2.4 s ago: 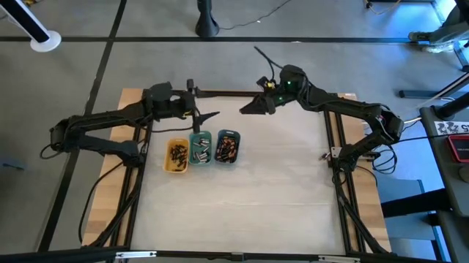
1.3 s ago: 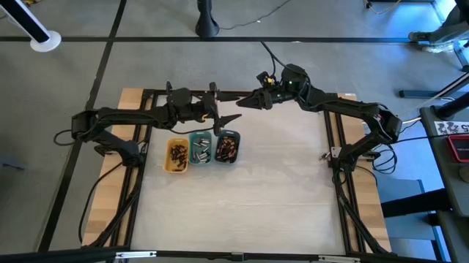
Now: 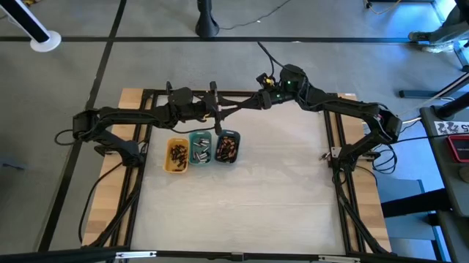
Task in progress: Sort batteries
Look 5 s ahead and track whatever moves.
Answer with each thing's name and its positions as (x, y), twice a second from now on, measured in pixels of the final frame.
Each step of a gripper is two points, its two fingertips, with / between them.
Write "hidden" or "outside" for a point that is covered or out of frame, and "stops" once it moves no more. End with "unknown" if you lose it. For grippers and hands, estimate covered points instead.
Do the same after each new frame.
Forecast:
black and copper battery: (239, 105) (236, 101) hidden hidden (180, 164) stops
robot's left gripper: (241, 103)/(241, 106) (237, 99)/(237, 100) (186, 142)/(186, 142) (177, 155)/(178, 156) (185, 147)/(189, 151) (208, 113)/(210, 119) (206, 102)/(209, 107) (206, 99)/(209, 105) (206, 98)/(209, 104) stops
robot's right gripper: (238, 106)/(237, 106) (242, 99)/(241, 98) (248, 93)/(248, 92) (249, 97)/(249, 95) (255, 115)/(256, 114) (289, 153)/(294, 148) (325, 161)/(329, 153) (320, 162)/(322, 153) (318, 164)/(320, 155) (320, 163)/(320, 155) (323, 161)/(321, 153)

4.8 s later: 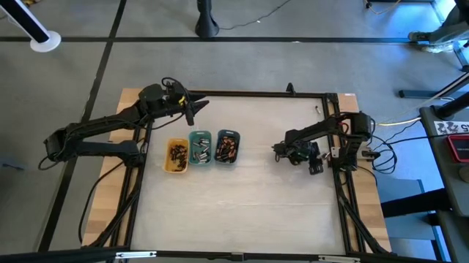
black and copper battery: (322, 156) (322, 156) (321, 156) hidden hidden hidden (259, 131) (249, 121) (241, 114) stops
robot's left gripper: (206, 95)/(209, 101) (206, 95)/(209, 100) (206, 95)/(209, 101) (206, 96)/(209, 100) (206, 96)/(209, 100) (206, 96)/(209, 100) (211, 98)/(213, 102) (224, 111)/(225, 114) (229, 111)/(228, 115) (236, 110)/(236, 114) (239, 111)/(238, 115)
robot's right gripper: (322, 161)/(320, 153) (323, 159)/(320, 154) (317, 157)/(317, 156) (296, 159)/(296, 158) (288, 152)/(288, 151) (285, 145)/(285, 145) (267, 136)/(267, 135) (246, 117)/(245, 116) (240, 109)/(240, 109) stops

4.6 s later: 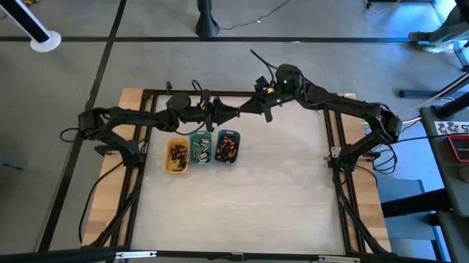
black and copper battery: (239, 113) (238, 113) (236, 113) (236, 114) (236, 114) (237, 115) hidden hidden (182, 158) (183, 161) (183, 163)
robot's left gripper: (238, 109)/(237, 113) (239, 112)/(238, 115) (239, 113)/(239, 116) (239, 113)/(239, 116) (239, 115)/(238, 115) (239, 115)/(238, 116) (238, 116)/(238, 117) (199, 145)/(199, 145) (178, 154)/(179, 155) (179, 153)/(184, 155) (191, 129)/(195, 132)
robot's right gripper: (238, 111)/(238, 110) (238, 109)/(238, 108) (234, 111)/(234, 110) (234, 112)/(234, 111) (234, 112)/(234, 112) (235, 113)/(235, 112) (237, 113)/(237, 109) (246, 105)/(246, 102) (245, 102)/(246, 98) (244, 97)/(246, 93) (269, 124)/(274, 120)

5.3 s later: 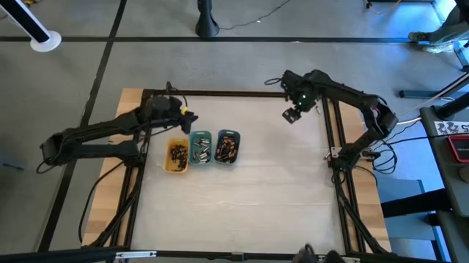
robot's right gripper: (294, 118)/(302, 112) (308, 106)/(317, 102) (304, 108)/(311, 105) (304, 117)/(308, 110) (310, 112)/(315, 106) (312, 110)/(318, 104) (315, 107)/(315, 106) (320, 104)/(320, 103) (319, 105)/(319, 105) (313, 111)/(313, 111) (317, 121)/(319, 118)

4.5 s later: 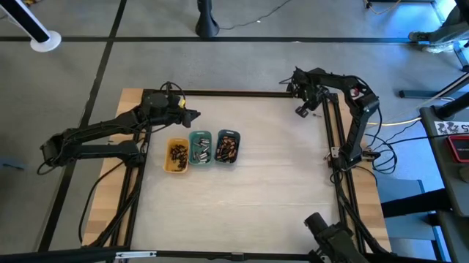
silver battery: (317, 115) (316, 115) (315, 115) (315, 116) hidden (248, 115) (244, 116) (241, 116) (240, 117) (237, 117) (236, 118)
robot's left gripper: (197, 112)/(200, 113) (196, 109)/(199, 111) (196, 109)/(199, 111) (197, 109)/(200, 111) (198, 111)/(201, 112) (215, 108)/(215, 108) (232, 108)/(232, 109) (239, 116)/(239, 118) (240, 117)/(240, 119) (240, 117)/(240, 119) (239, 121)/(240, 123)
robot's right gripper: (313, 111)/(313, 111) (317, 121)/(319, 118) (318, 131)/(320, 124) (316, 137)/(317, 136) (297, 134)/(297, 134) (254, 116)/(254, 115) (243, 111)/(243, 111) (241, 112)/(241, 112) (240, 115)/(240, 115) (235, 118)/(235, 118) (235, 116)/(235, 116)

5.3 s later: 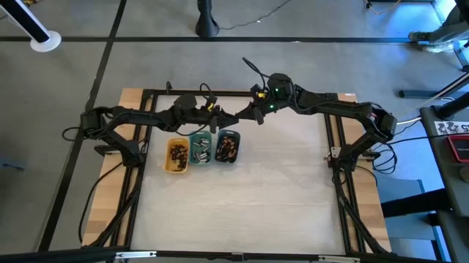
silver battery: (236, 118) (236, 118) (237, 118) (237, 118) (228, 123) (212, 139) (202, 150) (200, 153) stops
robot's left gripper: (239, 119)/(239, 121) (239, 119)/(239, 121) (239, 120)/(239, 120) (239, 120)/(239, 120) (230, 126)/(230, 126) (198, 147)/(198, 148) (198, 145)/(200, 147) (200, 141)/(204, 146) (209, 133)/(211, 139) (207, 131)/(211, 136) (206, 128)/(210, 132)
robot's right gripper: (235, 117)/(235, 117) (236, 117)/(236, 117) (236, 117)/(236, 117) (236, 116)/(236, 114) (246, 101)/(247, 99) (259, 108)/(262, 102) (255, 117)/(259, 113) (284, 147)/(291, 141) (318, 161)/(323, 151) (323, 163)/(325, 153) (327, 165)/(328, 157)

